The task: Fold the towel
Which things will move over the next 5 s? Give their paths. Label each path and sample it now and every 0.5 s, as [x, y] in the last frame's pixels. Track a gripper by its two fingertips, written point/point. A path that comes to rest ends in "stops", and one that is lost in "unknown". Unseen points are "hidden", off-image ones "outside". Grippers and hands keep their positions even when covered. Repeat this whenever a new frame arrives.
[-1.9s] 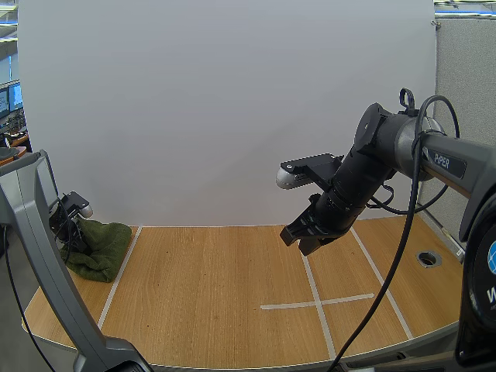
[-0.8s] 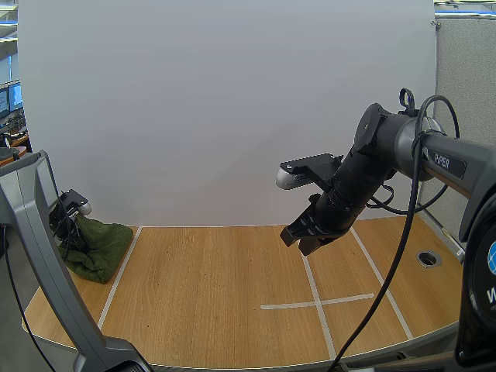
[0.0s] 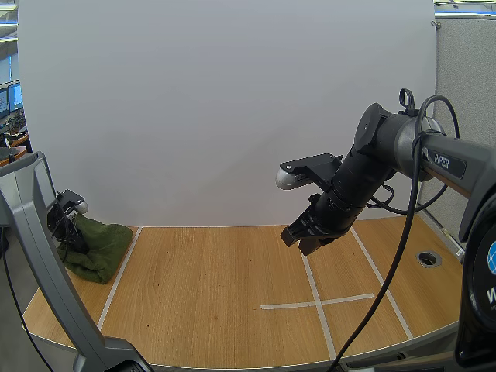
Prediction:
robot's left gripper: [78, 247]/[85, 252] [56, 225]/[71, 235] [86, 148]/[94, 151] [156, 110]/[156, 110] [163, 125]/[163, 125] [124, 137]/[124, 137] [140, 149]/[140, 149] [159, 174]/[159, 174] [161, 179]/[161, 179] [161, 179]/[161, 179] [168, 188]/[168, 188]
robot's right gripper: [304, 248]/[304, 248] [305, 245]/[305, 245] [305, 240]/[305, 240] [307, 233]/[307, 233] [307, 230]/[307, 230] [330, 128]/[330, 128] [369, 87]/[369, 87] [371, 87]/[371, 87] [369, 91]/[369, 91] [370, 167]/[370, 167] [328, 254]/[328, 254]

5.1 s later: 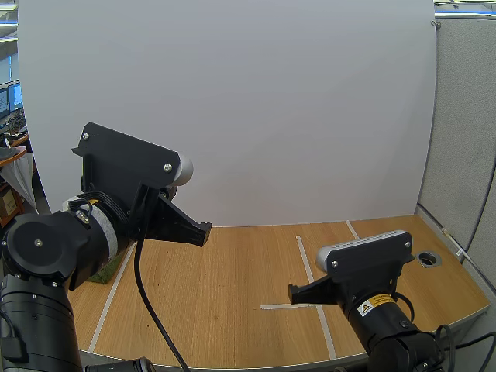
robot's left gripper: [168, 190]/[168, 190] [136, 187]/[136, 187] [123, 192]/[124, 192] [131, 230]/[131, 230] [143, 267]/[143, 267] [144, 275]/[144, 275] stops
robot's right gripper: [327, 257]/[327, 257] [327, 257]/[327, 257] [327, 257]/[327, 257] [327, 257]/[327, 257] [327, 258]/[327, 258] [327, 258]/[327, 258] [327, 256]/[327, 256] [328, 256]/[328, 256] [327, 260]/[327, 260] [326, 287]/[326, 287] [327, 287]/[327, 287]

